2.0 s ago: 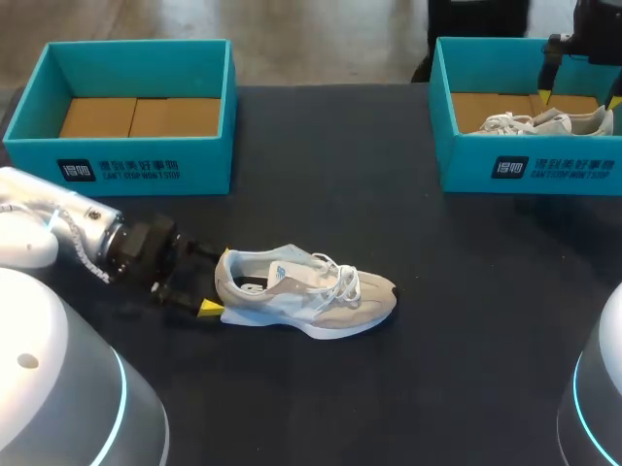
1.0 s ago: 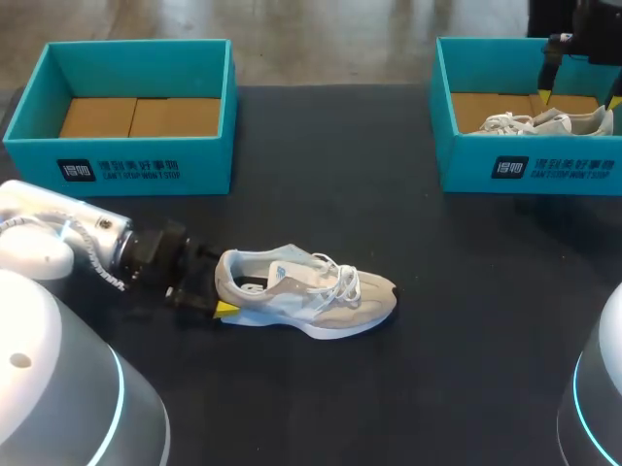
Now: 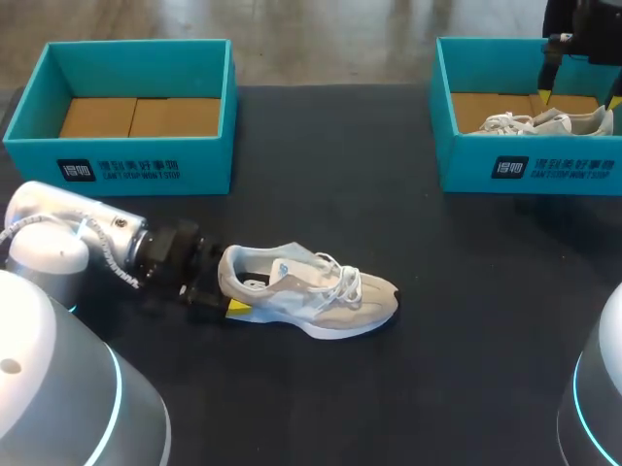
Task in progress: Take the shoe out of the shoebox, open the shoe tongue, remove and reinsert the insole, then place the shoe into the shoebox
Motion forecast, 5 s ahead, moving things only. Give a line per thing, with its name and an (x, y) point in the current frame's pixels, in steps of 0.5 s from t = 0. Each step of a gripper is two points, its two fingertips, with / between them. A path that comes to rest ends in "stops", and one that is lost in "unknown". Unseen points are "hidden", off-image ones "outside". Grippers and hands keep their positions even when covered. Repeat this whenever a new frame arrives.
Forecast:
robot's right gripper: (548, 102)/(603, 107) (548, 102)/(603, 107) (548, 102)/(603, 107) (543, 99)/(598, 106) (501, 98)/(557, 106) (463, 131)/(519, 138) (434, 155)/(490, 165) (428, 160)/(484, 171) (387, 166)/(445, 174) (338, 202)/(396, 207) (318, 214)/(376, 218)

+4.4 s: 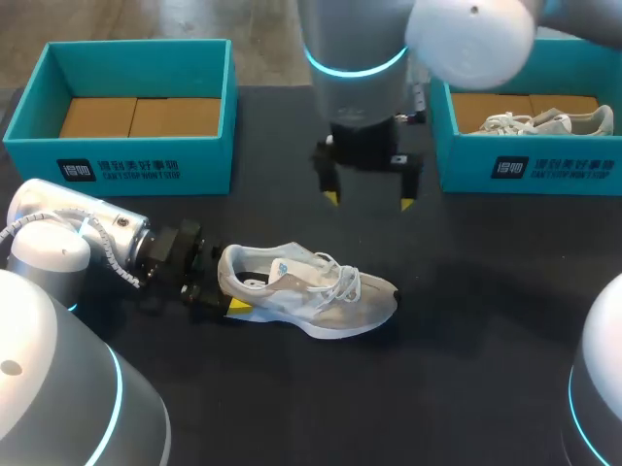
robot's right gripper: (345, 196)/(404, 202) (319, 214)/(376, 218) (302, 221)/(360, 221) (263, 246)/(319, 239) (244, 263)/(296, 251) (246, 273)/(294, 256) (255, 276)/(300, 256) (268, 274)/(311, 254) (274, 277)/(317, 257) (281, 285)/(325, 264) (289, 280)/(328, 264)

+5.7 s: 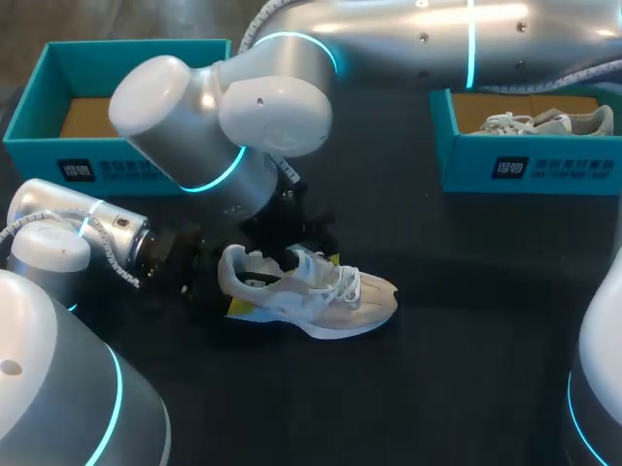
robot's right gripper: (307, 272)/(335, 263) (311, 270)/(330, 264) (318, 272)/(319, 272) (347, 274)/(348, 274) (370, 269)/(372, 270) (383, 267)/(385, 268) (381, 256)/(393, 269) (347, 219)/(394, 252) (320, 210)/(359, 219) (320, 206)/(322, 206) (301, 203)/(301, 203)

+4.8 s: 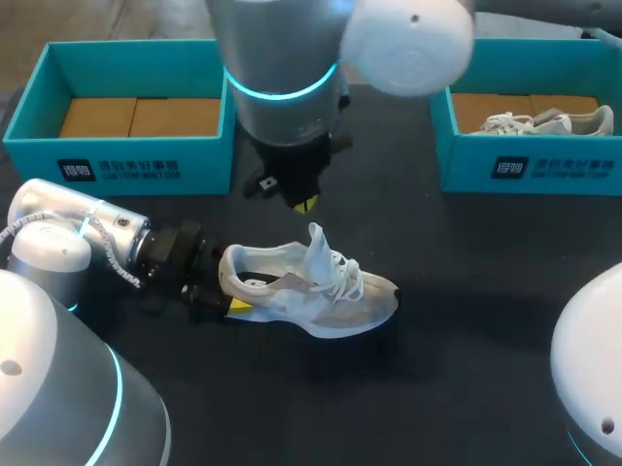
robot's right gripper: (303, 208)/(303, 208) (292, 201)/(292, 201) (293, 202)/(293, 202) (261, 233)/(261, 233) (265, 242)/(265, 242) (259, 258)/(259, 258) (279, 271)/(279, 271) (290, 274)/(290, 274) (299, 278)/(299, 278) stops

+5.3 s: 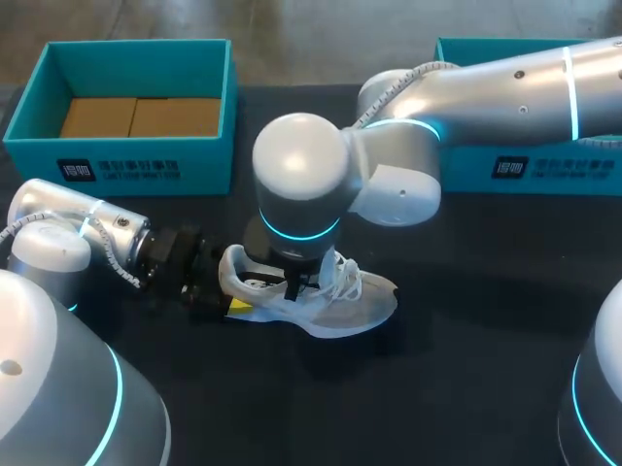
robot's right gripper: (300, 285)/(304, 270) (301, 291)/(305, 277) (302, 297)/(306, 287) (300, 300)/(300, 298) (295, 301)/(295, 300) (290, 291)/(290, 290) (296, 288)/(297, 286) (298, 287)/(299, 285) (286, 287)/(291, 269) (283, 280)/(287, 262) (272, 273)/(277, 251)

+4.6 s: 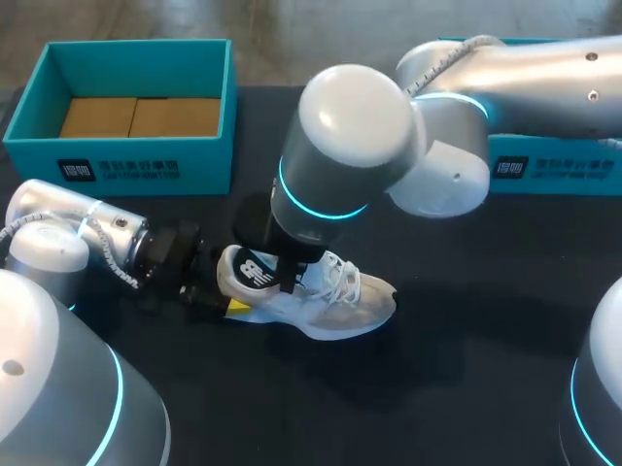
robot's right gripper: (282, 279)/(285, 261) (269, 273)/(275, 245) (247, 268)/(267, 224) (239, 274)/(262, 238) (246, 269)/(259, 250) (252, 261)/(252, 260) (243, 243)/(243, 243) (266, 220)/(266, 220) (282, 213)/(284, 209) (263, 235)/(278, 197) (248, 251)/(266, 217)

